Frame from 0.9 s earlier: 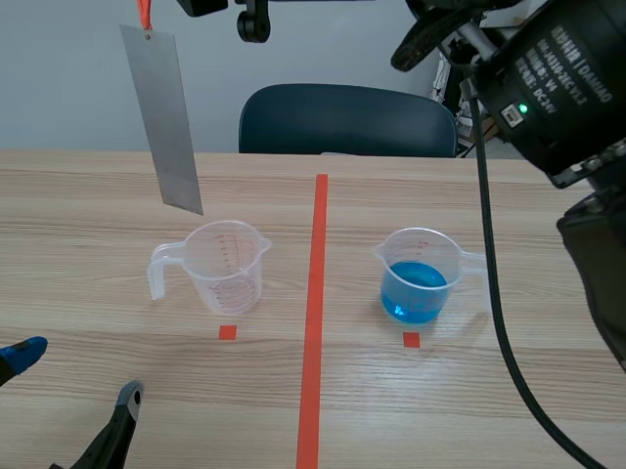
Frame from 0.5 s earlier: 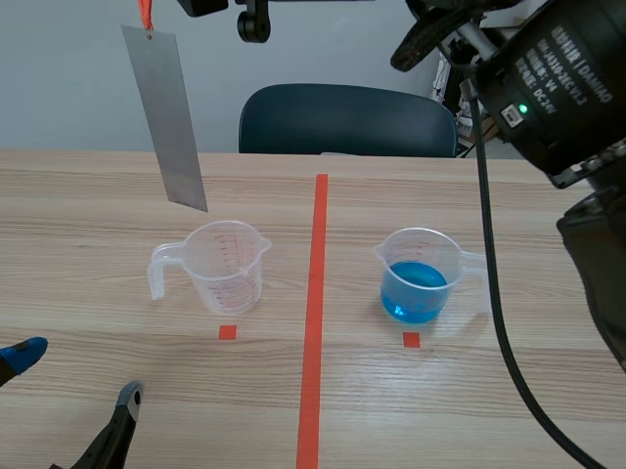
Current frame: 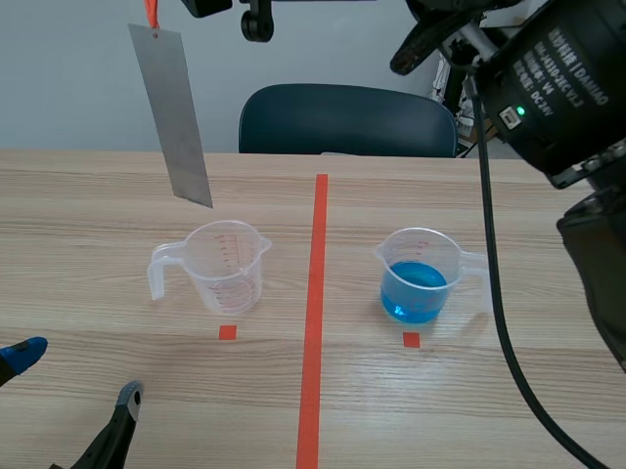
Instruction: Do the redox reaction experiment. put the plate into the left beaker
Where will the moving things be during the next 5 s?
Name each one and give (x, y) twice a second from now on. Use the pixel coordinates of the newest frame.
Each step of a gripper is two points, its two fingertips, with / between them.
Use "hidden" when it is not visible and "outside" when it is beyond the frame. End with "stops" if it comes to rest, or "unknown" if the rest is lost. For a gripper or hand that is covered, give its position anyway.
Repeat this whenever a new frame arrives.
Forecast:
metal plate with red tape: (176, 124) (188, 117) (201, 136) (201, 150) (208, 177) (224, 208) (214, 223) (207, 228) (218, 241) (220, 244) (214, 249)
robot's right gripper: outside outside outside (178, 8)/(180, 7) (186, 60)/(189, 59) (197, 104)/(199, 104) (191, 125)/(193, 124) (186, 129)/(188, 129) (195, 148)/(197, 148) (202, 152)/(204, 151) (188, 165)/(189, 164)

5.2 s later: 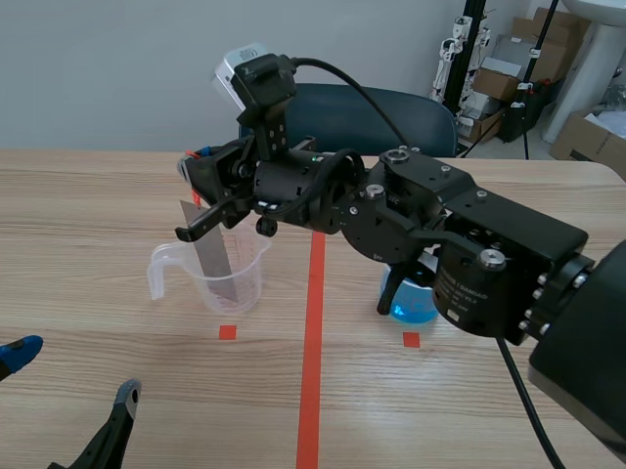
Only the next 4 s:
metal plate with red tape: (211, 254) (215, 254) (233, 246) stops
robot's right gripper: (189, 164)/(191, 163) (187, 166)/(199, 160) (173, 170)/(250, 133) stops

